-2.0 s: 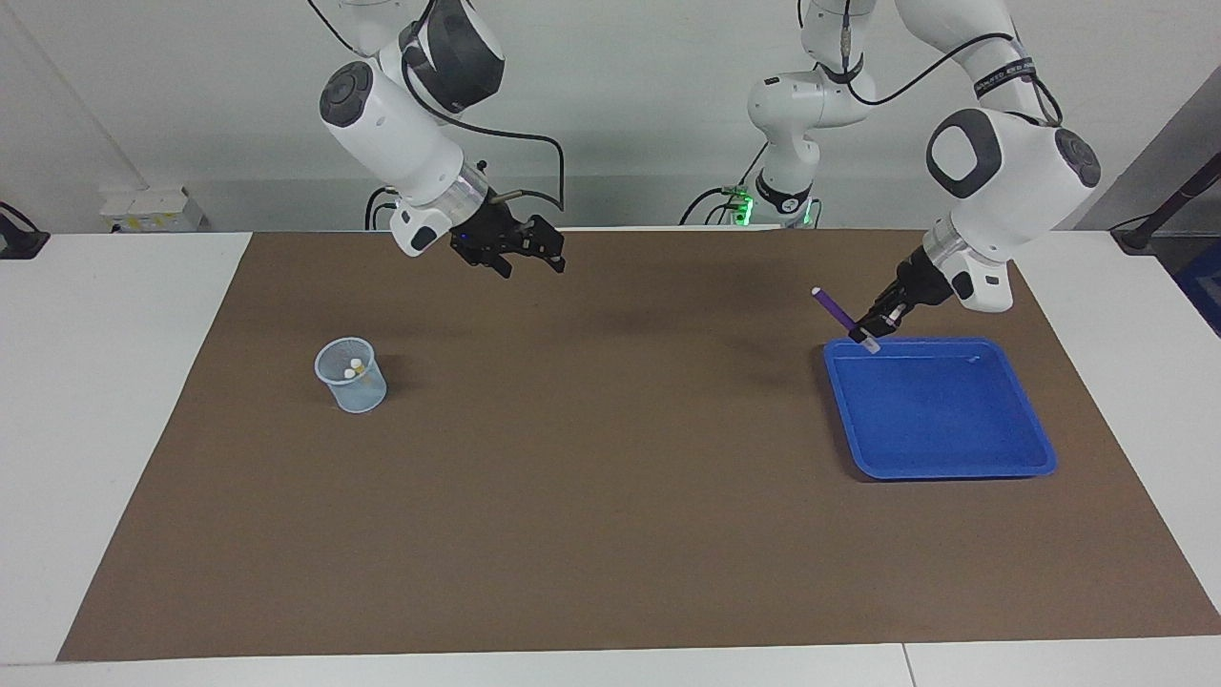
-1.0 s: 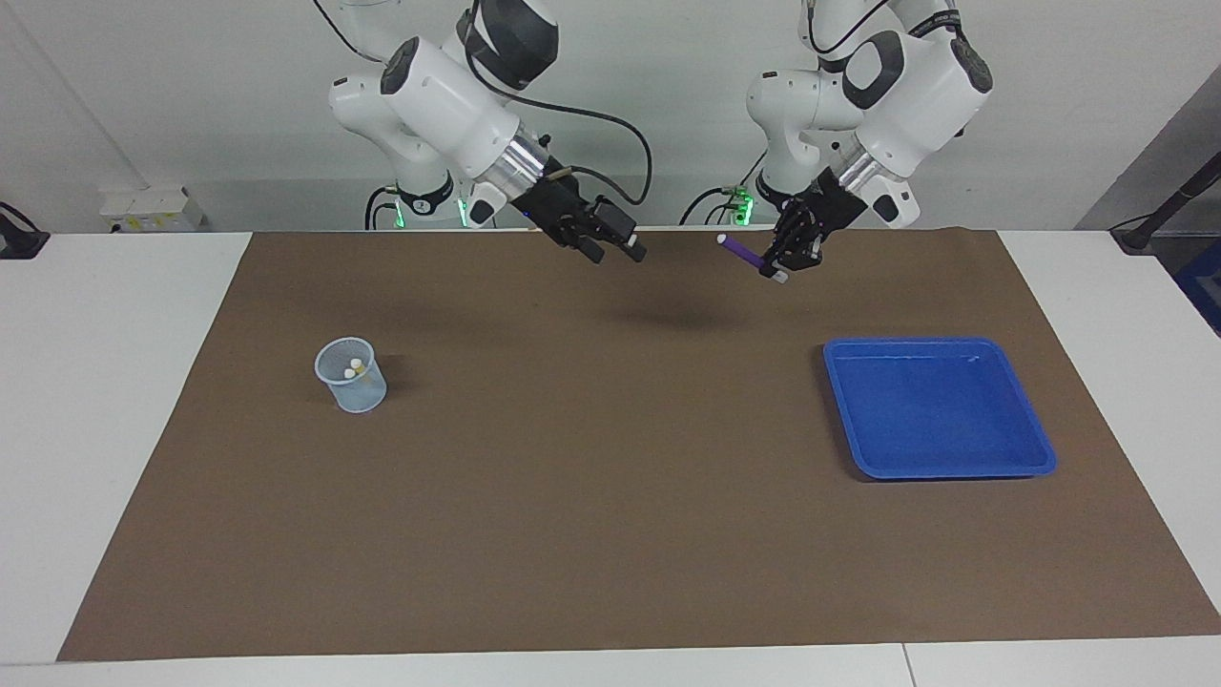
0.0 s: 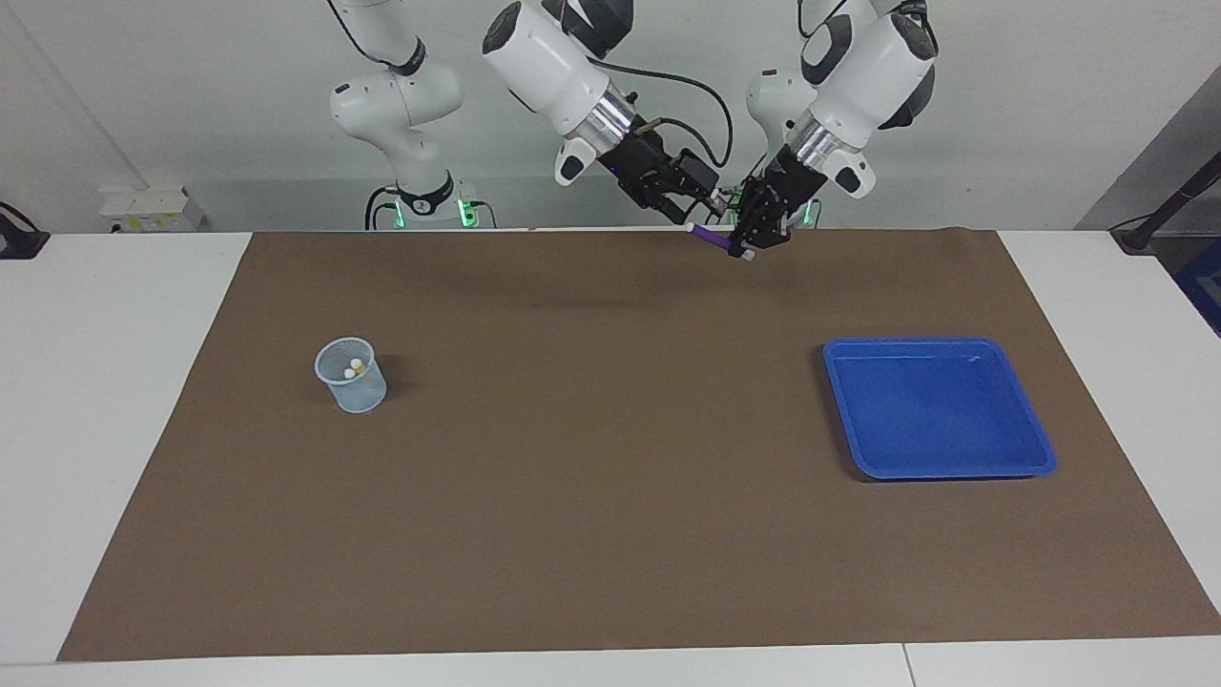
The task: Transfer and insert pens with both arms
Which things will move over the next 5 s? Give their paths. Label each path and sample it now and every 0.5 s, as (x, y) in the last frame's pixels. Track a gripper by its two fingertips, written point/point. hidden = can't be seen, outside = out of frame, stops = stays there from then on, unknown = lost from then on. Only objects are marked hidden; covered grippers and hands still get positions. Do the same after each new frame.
purple pen: (721, 240) (719, 240) (720, 238) (721, 237) (691, 250) (612, 265) (513, 270) (432, 283) (386, 305) (358, 327) (363, 348)
robot's left gripper: (732, 255)/(729, 248) (732, 253)/(729, 246) (732, 251)/(729, 244) (734, 250)/(731, 243) (737, 255)/(729, 233) (754, 250)/(759, 220) (812, 236)/(835, 217) (865, 224)/(900, 211) (910, 227)/(946, 212) (934, 231)/(973, 213) (941, 233)/(986, 217)
robot's right gripper: (684, 220)/(725, 213) (680, 232)/(715, 227) (694, 232)/(712, 230) (699, 232)/(707, 231) (681, 242)/(690, 241) (599, 267)/(609, 265) (501, 271)/(511, 267) (429, 288)/(438, 282) (356, 320)/(364, 312) (362, 331)/(369, 324) (367, 339)/(374, 331)

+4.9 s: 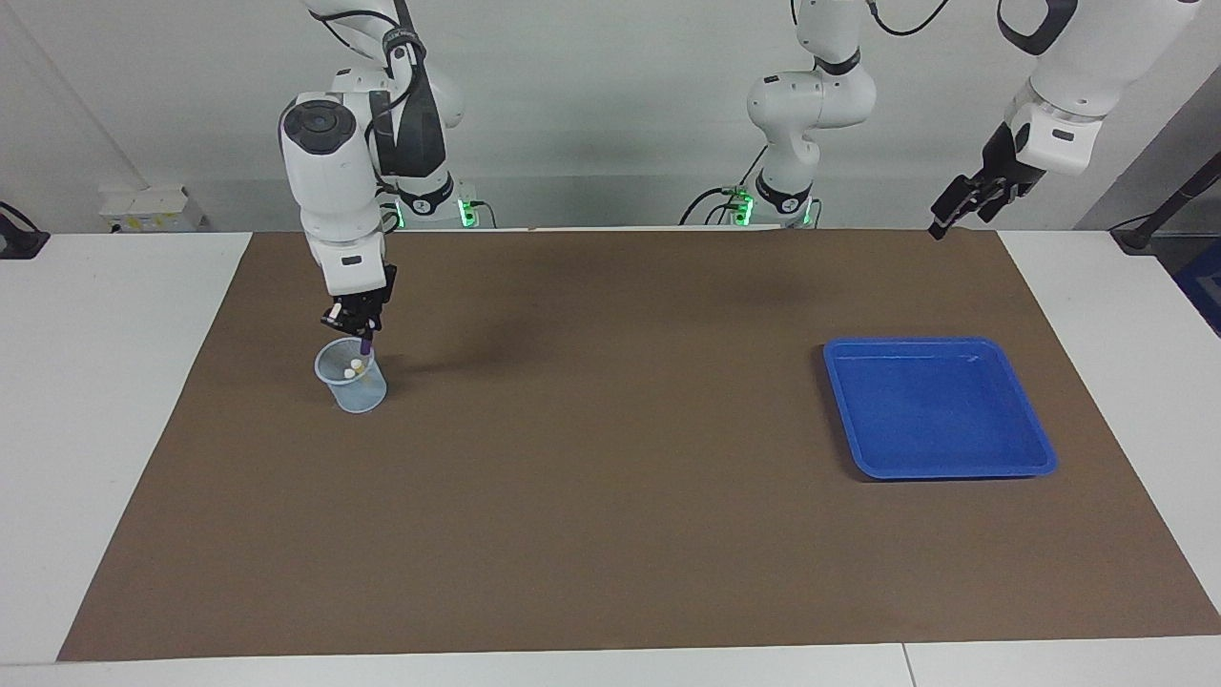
purple pen: (364, 345) (361, 355) (363, 365) (363, 374) (360, 381) stops
robot's left gripper: (937, 233)/(982, 217) (950, 234)/(996, 217) (971, 223)/(1020, 205) (966, 241)/(1015, 223) (931, 258)/(983, 243) (917, 271)/(971, 257) (925, 271)/(979, 259) (936, 269)/(995, 263) stops
robot's right gripper: (367, 338)/(374, 330) (361, 346)/(368, 339) (366, 356)/(373, 348) (362, 364)/(382, 344) (345, 351)/(384, 312) (326, 308)/(372, 269) (305, 262)/(361, 227) (316, 263)/(376, 235) (321, 269)/(382, 244) stops

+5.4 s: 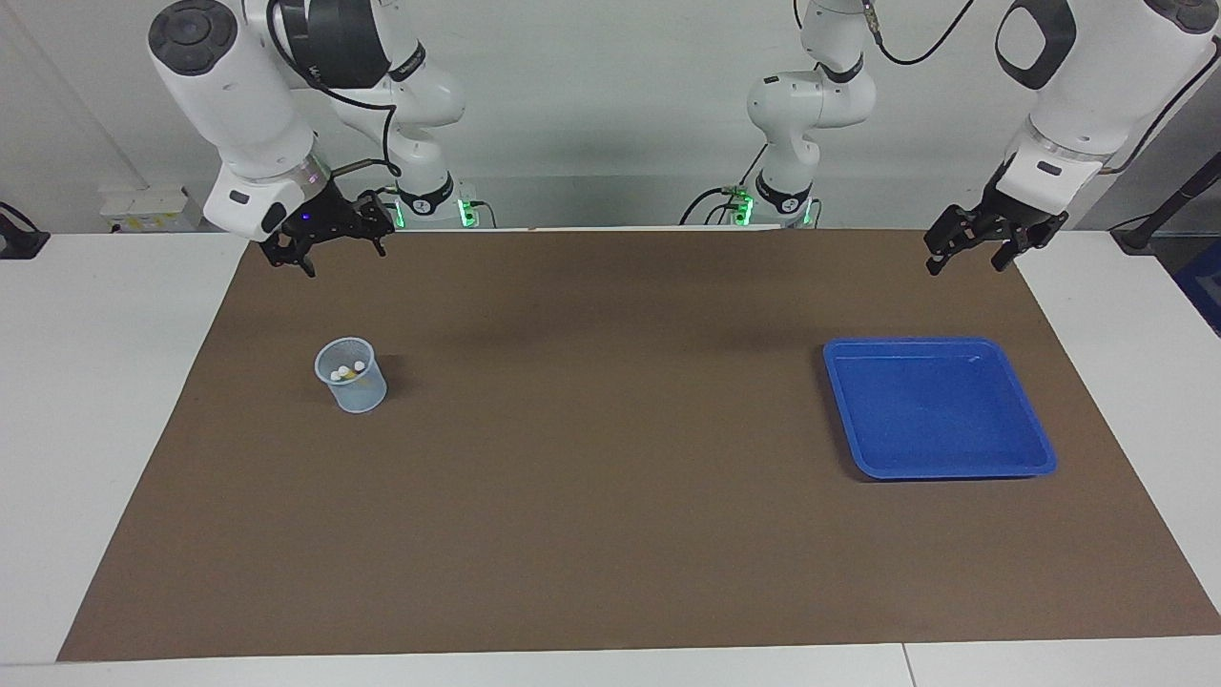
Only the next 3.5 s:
robot's right gripper: (315, 271)/(379, 253) (304, 286)/(371, 268) (299, 290)/(368, 274) (308, 286)/(377, 276) (309, 285)/(377, 276) (300, 285)/(369, 277) (308, 282)/(374, 278) (296, 285)/(364, 276)

